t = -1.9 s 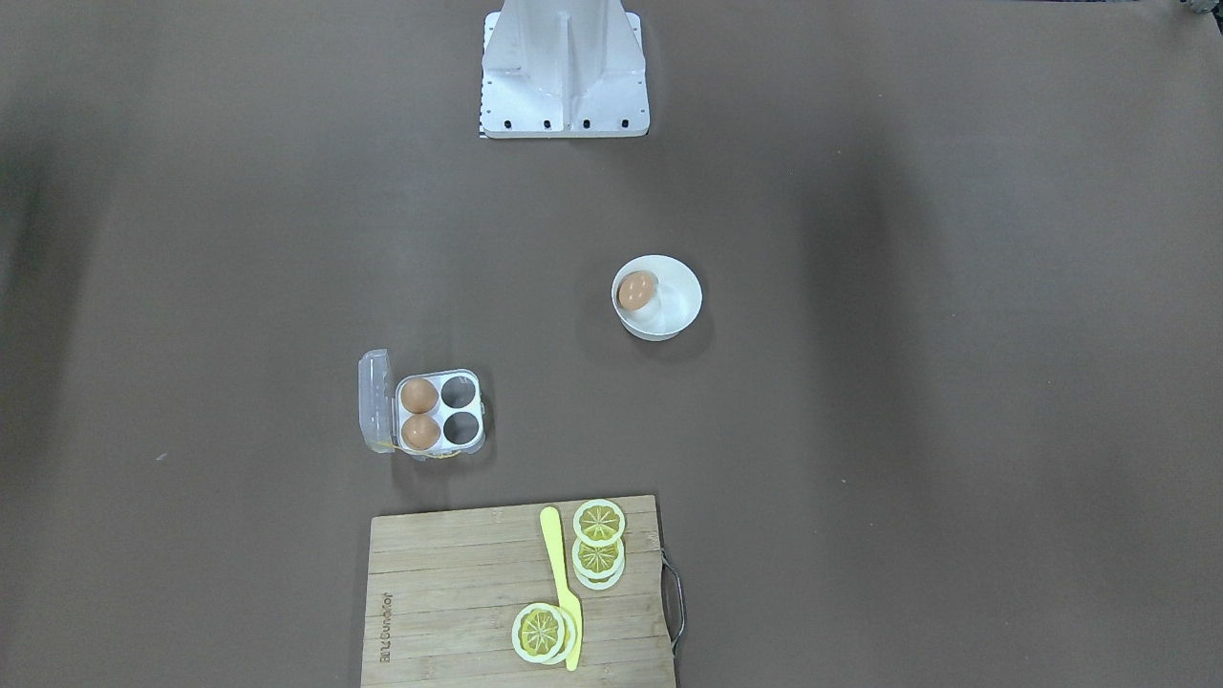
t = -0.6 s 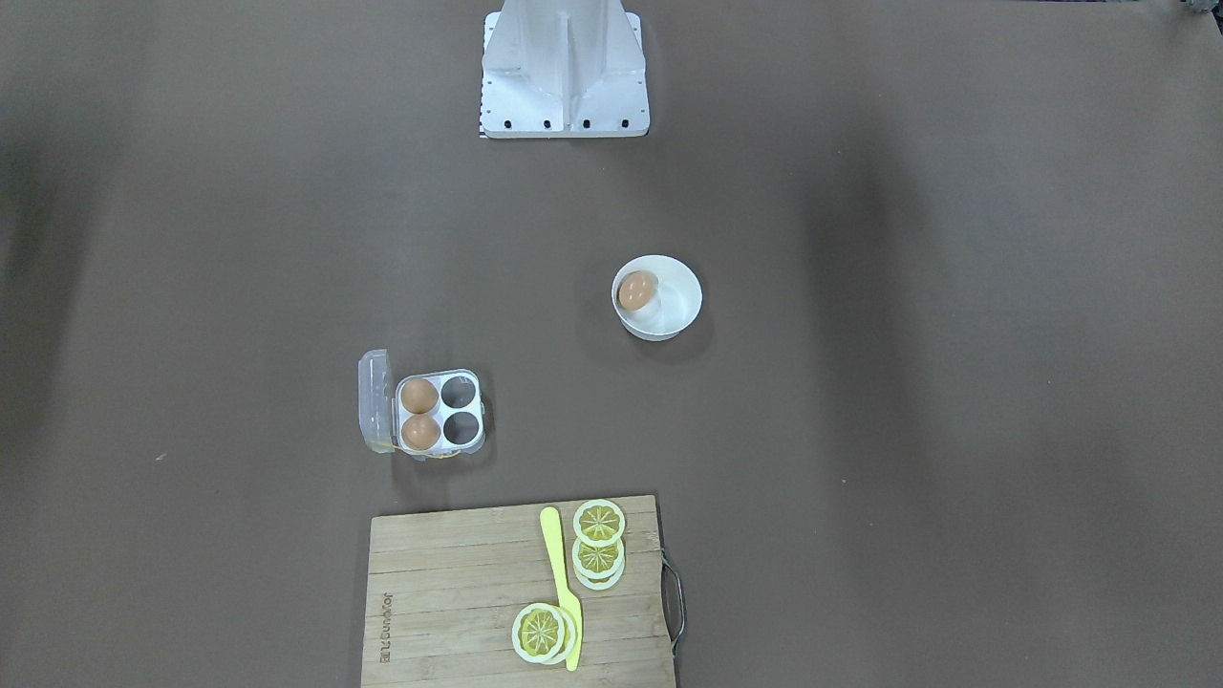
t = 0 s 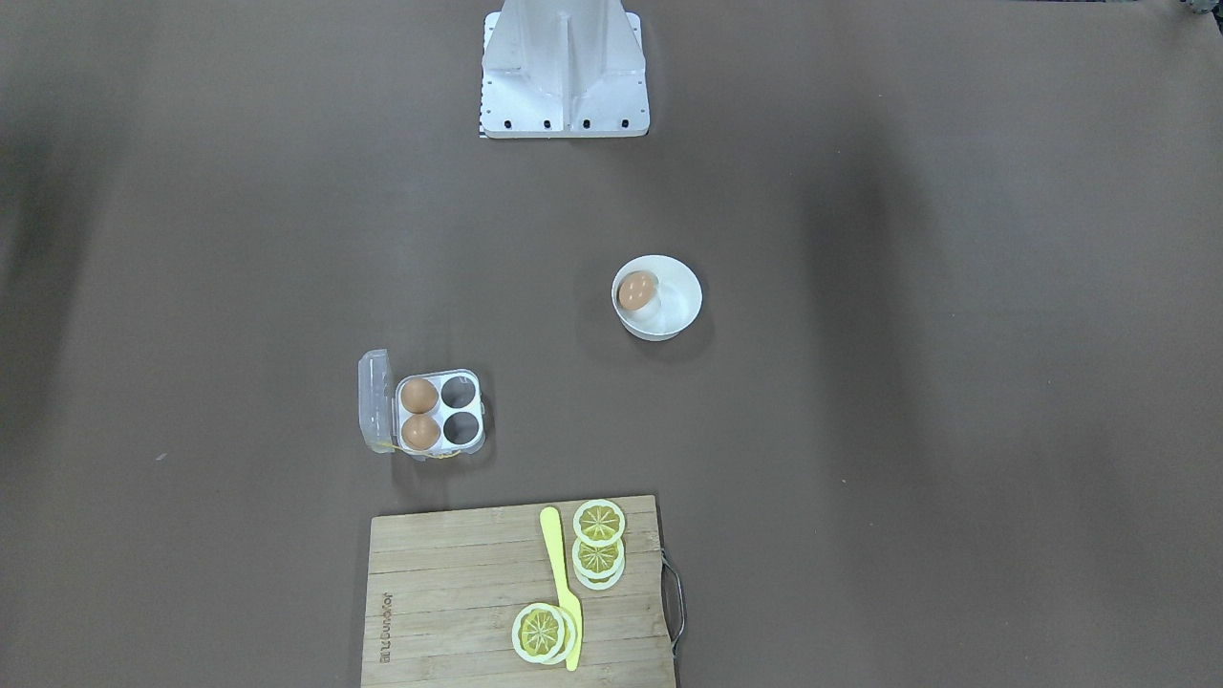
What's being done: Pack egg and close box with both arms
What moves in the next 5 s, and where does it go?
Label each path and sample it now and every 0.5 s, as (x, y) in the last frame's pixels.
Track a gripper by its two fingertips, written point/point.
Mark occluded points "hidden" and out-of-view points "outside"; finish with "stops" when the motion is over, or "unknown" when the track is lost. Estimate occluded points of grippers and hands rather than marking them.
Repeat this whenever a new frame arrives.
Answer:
robot's left gripper: outside outside outside (1078, 304)/(1009, 276) (853, 330)/(793, 296) (721, 308)/(672, 278) (686, 306)/(644, 278) (673, 307)/(632, 280) (668, 304)/(629, 279) (661, 306)/(623, 282) (658, 307)/(625, 286)

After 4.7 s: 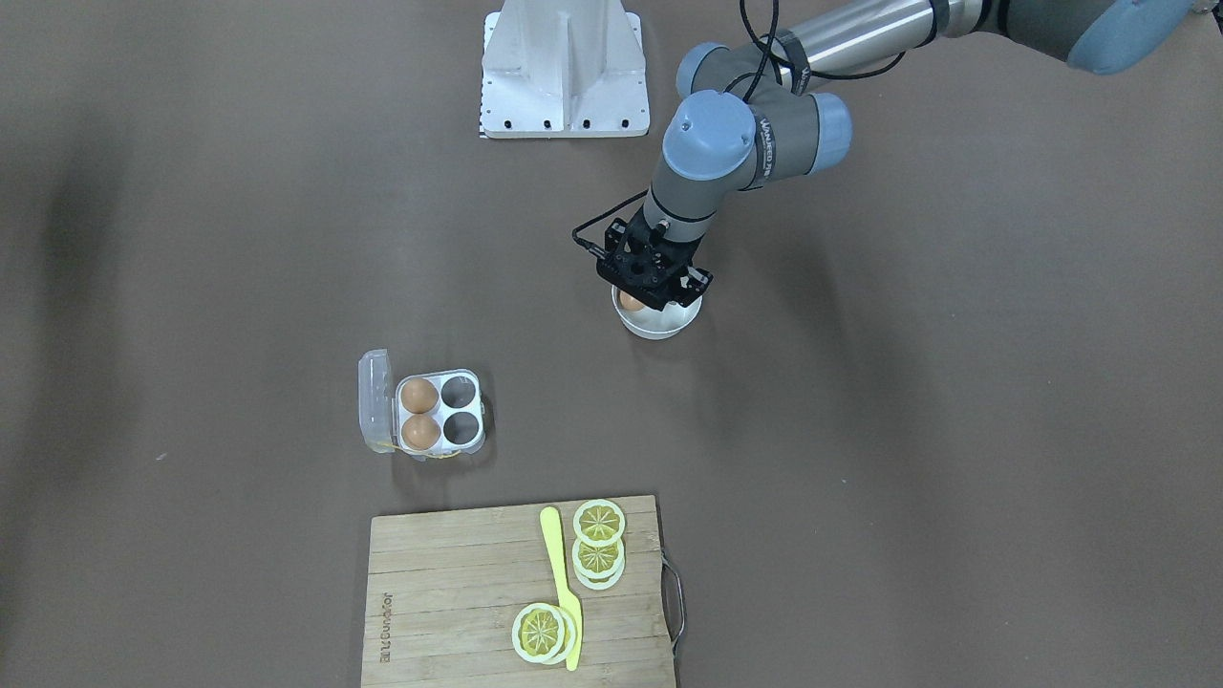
brown egg: (636, 294) (637, 304) (638, 314) (604, 332) (538, 356) (472, 380) (457, 386) (455, 386) (444, 382) (437, 380) (453, 388)
robot's left gripper: (660, 307)/(623, 283) (656, 306)/(627, 287) (656, 312)/(629, 294) (638, 349)/(610, 328) (535, 381)/(508, 358) (476, 391)/(447, 370) (470, 392)/(442, 373) (470, 393)/(444, 374) (461, 391)/(435, 371) (449, 387)/(423, 366) (461, 391)/(417, 357)

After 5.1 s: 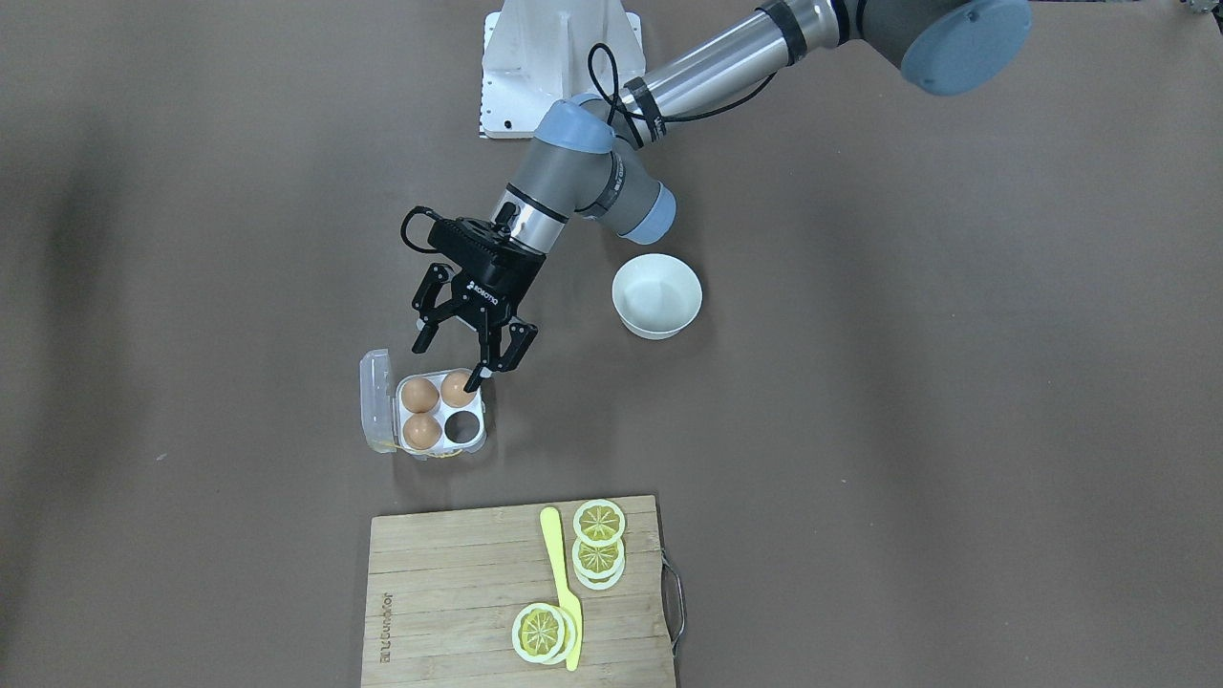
robot's left gripper: (463, 391)/(415, 355) (487, 410)/(440, 376) (667, 436)/(614, 406) (953, 443)/(890, 424) (1221, 378)/(1148, 364) outside outside outside outside outside outside

